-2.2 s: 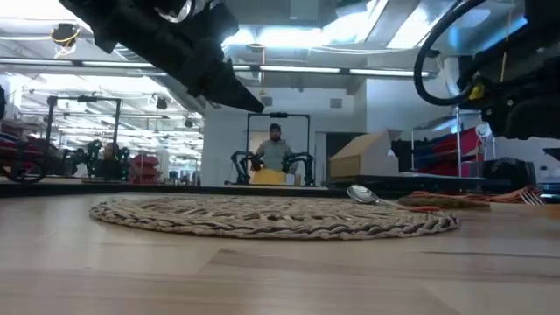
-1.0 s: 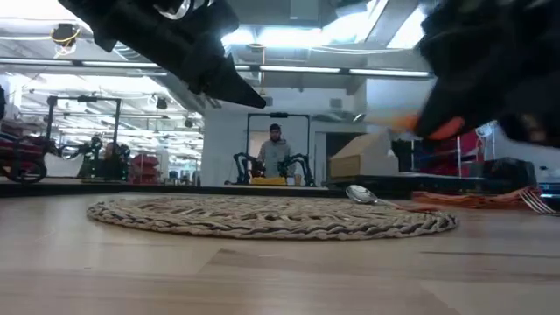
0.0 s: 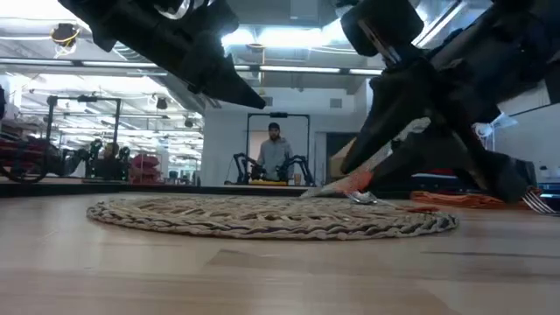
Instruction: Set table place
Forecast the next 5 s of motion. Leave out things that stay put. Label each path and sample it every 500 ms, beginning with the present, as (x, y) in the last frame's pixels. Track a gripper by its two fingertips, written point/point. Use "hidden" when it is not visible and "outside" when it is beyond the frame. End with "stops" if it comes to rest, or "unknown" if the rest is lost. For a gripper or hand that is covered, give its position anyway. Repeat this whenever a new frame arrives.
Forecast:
round woven placemat: (272, 217) (272, 217) (272, 217) (272, 217) (272, 217) (272, 217) (272, 217) (278, 216) (280, 214) stops
knife with orange handle: (341, 186) (348, 209) (348, 209) (348, 209) (348, 209) (348, 209) (348, 209) (353, 208) (352, 207) (354, 207) (357, 207)
left gripper: (265, 104)/(263, 108) (265, 102)/(262, 107) (256, 103)/(253, 108) (226, 138)/(223, 143) (210, 159)/(205, 165) (218, 173)/(212, 178) (226, 186)/(220, 191) (225, 190)/(219, 194) (224, 196)/(219, 199) (226, 200)/(221, 203) (227, 200)/(222, 204)
right gripper: (343, 171)/(366, 189) (332, 157)/(349, 174) (320, 135)/(328, 143) (327, 159)/(334, 165) (315, 156)/(325, 160) (309, 179)/(319, 183) (303, 202)/(312, 206) (306, 201)/(314, 204) (307, 197)/(314, 201) (315, 197)/(323, 201) (330, 200)/(339, 202)

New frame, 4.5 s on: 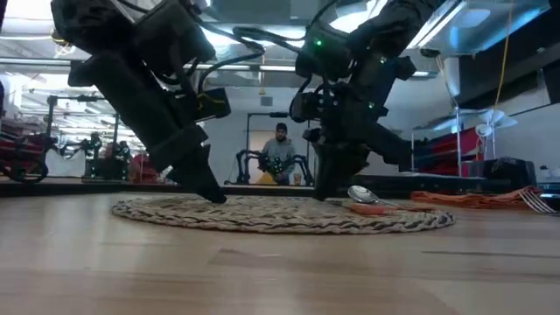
round woven placemat: (283, 214) (285, 215) (285, 215) (285, 215) (275, 215) stops
left gripper: (226, 199)/(220, 203) (227, 200)/(222, 204) (227, 200)/(222, 204) (227, 200)/(222, 204) (217, 192)/(211, 196) (137, 129)/(130, 132) (98, 115)/(29, 127) (69, 152)/(0, 158) (52, 179)/(0, 180) (40, 192)/(2, 193) (44, 185)/(24, 187)
right gripper: (314, 197)/(321, 200) (329, 199)/(337, 202) (335, 200)/(345, 203) (327, 198)/(336, 200) (311, 180)/(317, 183) (308, 168)/(312, 172) (310, 170)/(316, 174) (311, 171)/(317, 174) (311, 171)/(317, 174) (311, 171)/(317, 174) (317, 171)/(324, 174)

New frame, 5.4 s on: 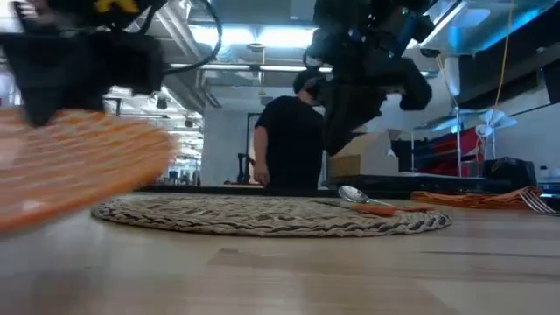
round woven placemat: (271, 215) (271, 215) (271, 215) (269, 216) (264, 216) (264, 216) (264, 216) (276, 217) (306, 220) (340, 223) (344, 224)
spoon with orange handle: (383, 202) (383, 202) (383, 202) (382, 202) (379, 202) (379, 202) (379, 202) (389, 203) (416, 205) (444, 207) (452, 207)
knife with orange handle: (356, 207) (356, 207) (356, 207) (353, 207) (349, 207) (349, 207) (349, 207) (360, 208) (388, 210) (423, 212) (429, 213)
orange patterned plate: (44, 169) (226, 120) (234, 162) (234, 185) (228, 194) (229, 194) (229, 194) (239, 195) (262, 196) (285, 198) (290, 199)
left gripper: (42, 123)/(37, 128) (201, 103)/(196, 112) (208, 140)/(203, 148) (206, 165)/(196, 174) (198, 181)/(179, 193) (174, 186)/(161, 194) (151, 191)/(142, 195) (146, 194)/(141, 197) (172, 196)/(166, 199) (181, 197)/(175, 200) (188, 192)/(183, 196)
right gripper: (326, 151)/(332, 155) (326, 151)/(332, 154) (326, 154)/(332, 157) (326, 155)/(332, 158) (326, 155)/(332, 158) (344, 141)/(349, 144) (361, 127)/(367, 130) (375, 118)/(381, 120) (383, 114)/(390, 116) (417, 110)/(422, 113) (432, 147)/(437, 149)

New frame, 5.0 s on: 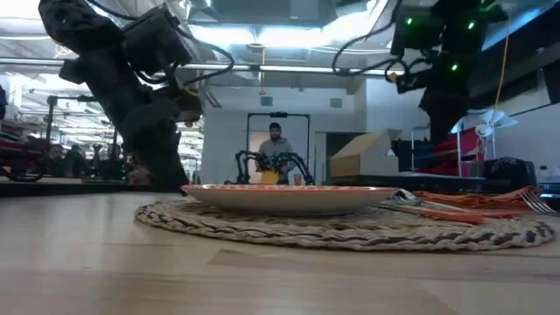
folded orange cloth napkin: (476, 199) (476, 199) (476, 199) (456, 198) (430, 196) (409, 195) (402, 195) (376, 194) (349, 193) (327, 192) (327, 192)
left gripper: (188, 192)/(183, 196) (194, 158)/(189, 162) (197, 132)/(192, 136) (196, 127)/(192, 132) (196, 128)/(191, 132) (195, 129)/(191, 133) (197, 130)/(193, 134) (209, 131)/(205, 136) (221, 133)/(218, 137) (234, 135)/(231, 139) (251, 140)/(248, 144)
right gripper: (432, 147)/(437, 149) (450, 170)/(456, 171) (461, 189)/(467, 190) (435, 189)/(441, 190) (401, 185)/(407, 187) (375, 183)/(381, 185) (373, 185)/(381, 186) (342, 169)/(348, 171) (311, 153)/(316, 156) (286, 138)/(290, 140) (285, 121)/(290, 125)

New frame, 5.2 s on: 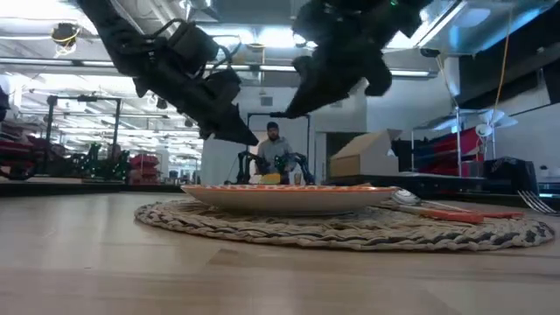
folded orange cloth napkin: (327, 192) (327, 192) (327, 192) (325, 192) (324, 192) (324, 192) (291, 192) (256, 192) (237, 192) (230, 192) (225, 192)
left gripper: (258, 142)/(255, 146) (269, 159)/(264, 163) (281, 176)/(273, 180) (259, 186)/(249, 187) (270, 173)/(262, 177) (277, 187)/(269, 189) (242, 189)/(236, 190) (210, 188)/(204, 189) (212, 185)/(206, 187) (235, 181)/(230, 183) (224, 185)/(218, 187)
right gripper: (285, 115)/(291, 119) (323, 113)/(327, 117) (361, 110)/(364, 115) (366, 113)/(369, 117) (366, 114)/(369, 118) stops

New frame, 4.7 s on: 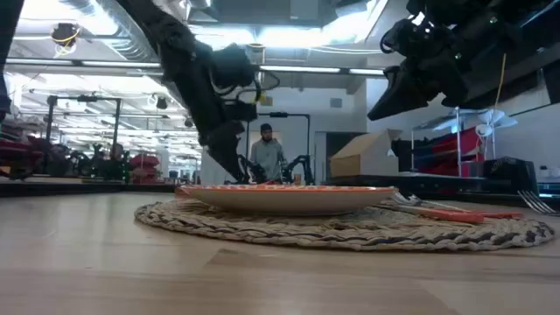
folded orange cloth napkin: (227, 192) (223, 192) (172, 192) (120, 193) (89, 193) (89, 193) (89, 193) (81, 193) (77, 194) (74, 194) (72, 194)
left gripper: (244, 179)/(240, 182) (210, 189)/(204, 190) (172, 188)/(165, 189) (121, 173)/(115, 175) (99, 157)/(95, 158) (93, 176)/(87, 177) (114, 184)/(100, 185) (126, 187)/(106, 188) (117, 187)/(99, 188) (103, 187)/(89, 188) (89, 187)/(79, 188)

